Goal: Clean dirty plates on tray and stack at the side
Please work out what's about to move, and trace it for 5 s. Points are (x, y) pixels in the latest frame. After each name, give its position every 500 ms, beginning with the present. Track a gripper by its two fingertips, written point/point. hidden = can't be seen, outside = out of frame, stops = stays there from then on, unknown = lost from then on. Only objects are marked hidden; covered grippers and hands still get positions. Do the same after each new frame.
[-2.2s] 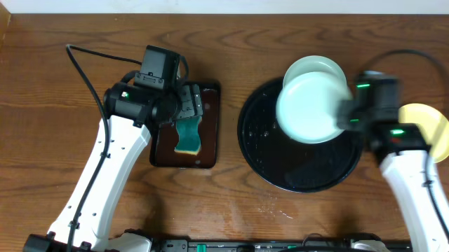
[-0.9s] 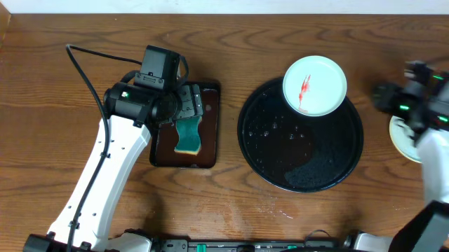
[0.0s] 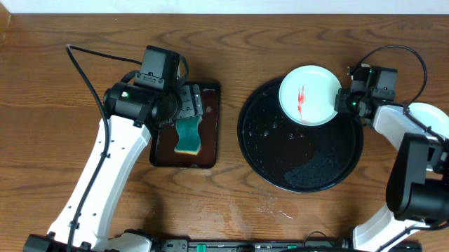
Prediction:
mint plate: (310, 95) (302, 121) (294, 137) stops
green and yellow sponge: (188, 134) (188, 134) (188, 134) (188, 134) (188, 134) (188, 138) (185, 139) (183, 140) (184, 142) (187, 133) (246, 113)
robot's left gripper: (167, 110)/(198, 103) (167, 110)/(198, 103) (167, 110)/(198, 103) (165, 117)/(195, 110) (180, 139)/(196, 136) (183, 141)/(192, 139) (179, 125)/(197, 122) (176, 129)/(193, 127) (177, 141)/(191, 138) (185, 131)/(187, 131) (248, 96)/(250, 96)
robot's right gripper: (339, 95)/(339, 95) (332, 122)/(332, 122) (321, 135)/(330, 136) (311, 120)/(322, 120) (313, 123)/(321, 123) (320, 125)/(328, 126) (335, 127)/(347, 130) (336, 127)/(348, 130) (336, 128)/(349, 132) (323, 128)/(334, 130) (318, 138)/(318, 138)

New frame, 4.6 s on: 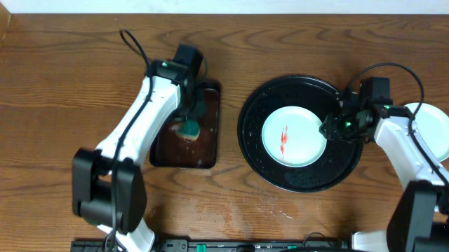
mint plate: (294, 137) (290, 136) (289, 137) (286, 136) (284, 135) (283, 136) (280, 133) (281, 132) (282, 135) stops
green and yellow sponge: (189, 123) (260, 110) (286, 140) (270, 135) (288, 135) (278, 139) (266, 132) (277, 129) (289, 139) (259, 123) (217, 119)
robot's left gripper: (189, 116)/(191, 115) (262, 102)/(264, 102) (288, 137)/(289, 137) (258, 131)/(260, 131) (294, 130)/(295, 130) (290, 147)/(292, 147) (252, 124)/(254, 124) (282, 123)/(284, 123) (294, 141)/(296, 141) (254, 126)/(255, 126) (217, 109)/(219, 109)
robot's right gripper: (320, 129)/(331, 131) (318, 138)/(318, 138) (316, 138)/(316, 138) (313, 139)/(313, 139) stops

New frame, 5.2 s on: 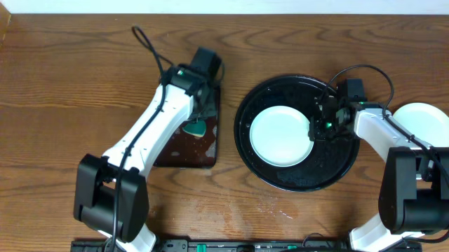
mint plate: (281, 137) (288, 134) (297, 122) (292, 119) (294, 120) (295, 120) (295, 120) (295, 118) (321, 112) (390, 113) (423, 126)
robot's left gripper: (193, 114)/(196, 114) (184, 124)/(199, 120) (174, 116)/(202, 109) stops
robot's right gripper: (310, 134)/(310, 134) (320, 127)/(320, 127) (328, 114)/(328, 114) (311, 115)/(311, 115) (308, 115)/(308, 115) (309, 115)/(309, 115) (309, 115)/(309, 115) (309, 114)/(309, 114) (351, 103)/(351, 103) (443, 125)/(443, 125) (446, 137)/outside

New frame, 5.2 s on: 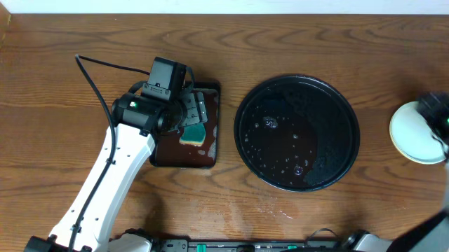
robot's left gripper: (173, 116)/(202, 109) (173, 116)/(202, 109) (173, 116)/(202, 109) (173, 116)/(202, 109) (173, 116)/(202, 109) (173, 116)/(202, 109) (169, 105)/(198, 97) (124, 123)/(149, 111) (108, 143)/(132, 133) (115, 151)/(138, 139) (115, 151)/(138, 139)
robot's right gripper: (422, 93)/(434, 110) (293, 100)/(323, 84) (299, 121)/(337, 103) (316, 145)/(356, 133) (311, 149)/(349, 138) stops

